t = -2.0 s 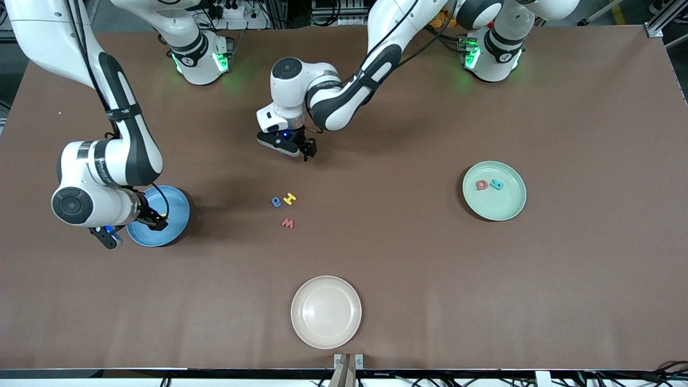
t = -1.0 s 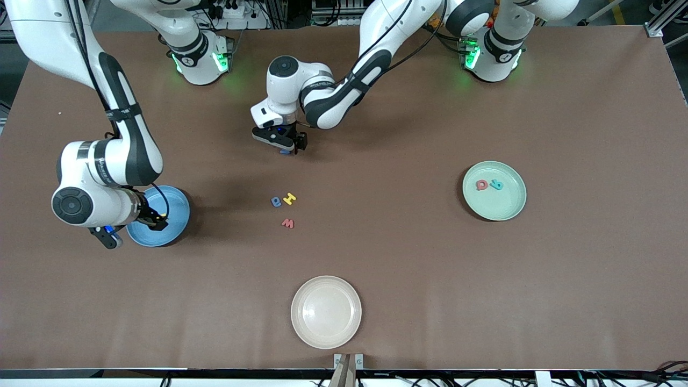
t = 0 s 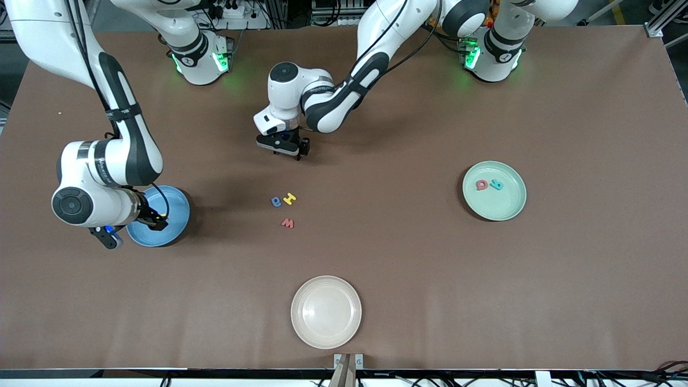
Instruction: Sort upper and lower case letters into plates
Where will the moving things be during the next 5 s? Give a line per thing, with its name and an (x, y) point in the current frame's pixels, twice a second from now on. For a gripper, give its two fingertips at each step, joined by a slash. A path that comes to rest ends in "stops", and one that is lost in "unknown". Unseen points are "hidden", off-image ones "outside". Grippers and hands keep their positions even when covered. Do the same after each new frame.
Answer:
robot's left gripper: (275, 151)/(297, 157) (276, 150)/(297, 156) (278, 146)/(297, 151) (280, 147)/(296, 152) (282, 151)/(296, 155) (282, 151)/(296, 155) (282, 150)/(296, 154) (282, 149)/(296, 152) (283, 148)/(295, 151) (284, 148)/(294, 151) (297, 153)/(307, 155)

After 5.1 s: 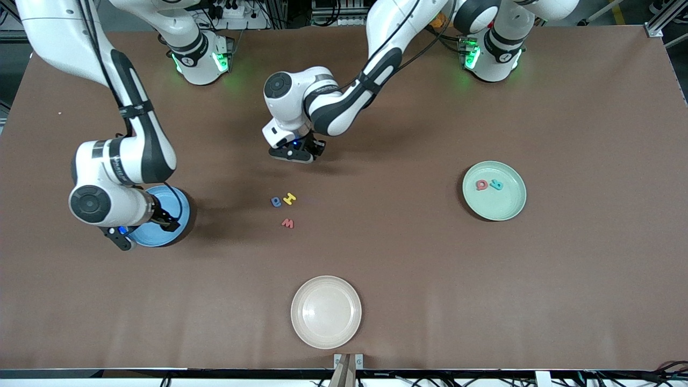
robot's left gripper: (303, 155)/(313, 157) (346, 168)/(357, 171) (409, 180)/(420, 185) (447, 183)/(456, 189) (475, 180)/(485, 186) (496, 166)/(506, 171) (490, 165)/(499, 171) (486, 162)/(504, 173) (468, 159)/(493, 174) (418, 163)/(447, 171) (369, 172)/(397, 179)
robot's right gripper: (153, 199)/(174, 220) (194, 209)/(215, 230) (258, 213)/(281, 228) (270, 219)/(297, 227) (274, 215)/(299, 225) (276, 215)/(300, 226) (277, 215)/(300, 227) (281, 217)/(302, 227) (289, 221)/(299, 226) (278, 228)/(287, 233) (216, 234)/(227, 239)

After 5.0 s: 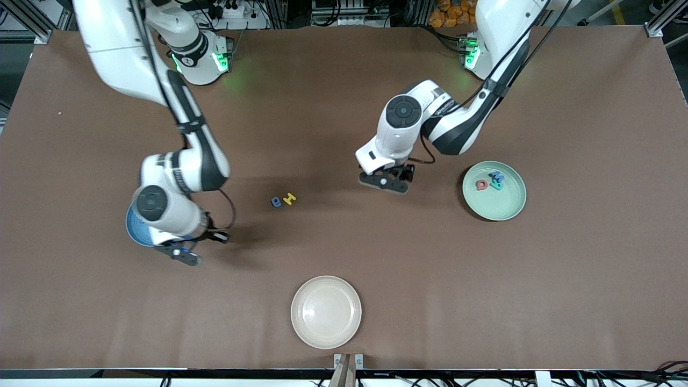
robot's left gripper: (369, 173)/(397, 181) (330, 181)/(355, 196) (300, 185)/(323, 204) (284, 190)/(304, 210) (279, 191)/(299, 210) (278, 190)/(297, 207) (279, 196)/(290, 204) (280, 197)/(287, 202) (279, 197)/(285, 201) (281, 199)/(286, 203) (281, 191)/(286, 194)
robot's right gripper: (214, 234)/(224, 238) (164, 213)/(175, 217) (150, 204)/(171, 212) (140, 201)/(166, 212) (128, 202)/(154, 214) (123, 204)/(148, 217) (122, 204)/(148, 218) (122, 205)/(148, 218) (122, 206)/(148, 219) (128, 208)/(155, 220) (128, 209)/(154, 221)

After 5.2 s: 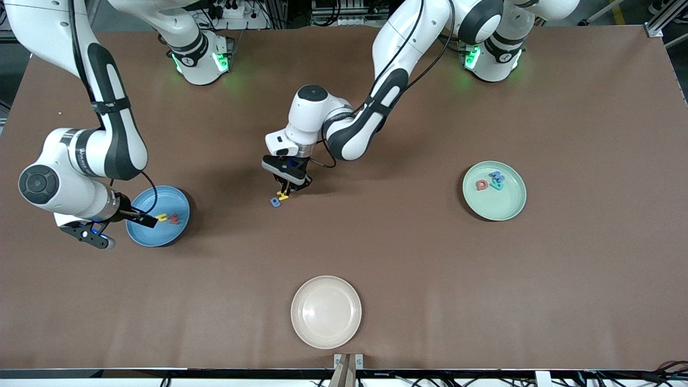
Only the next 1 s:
robot's left gripper: (282, 191)/(286, 194) (287, 196)/(292, 198) (323, 220)/(332, 225)
robot's right gripper: (127, 209)/(154, 222) (127, 209)/(154, 222) (104, 206)/(130, 217)

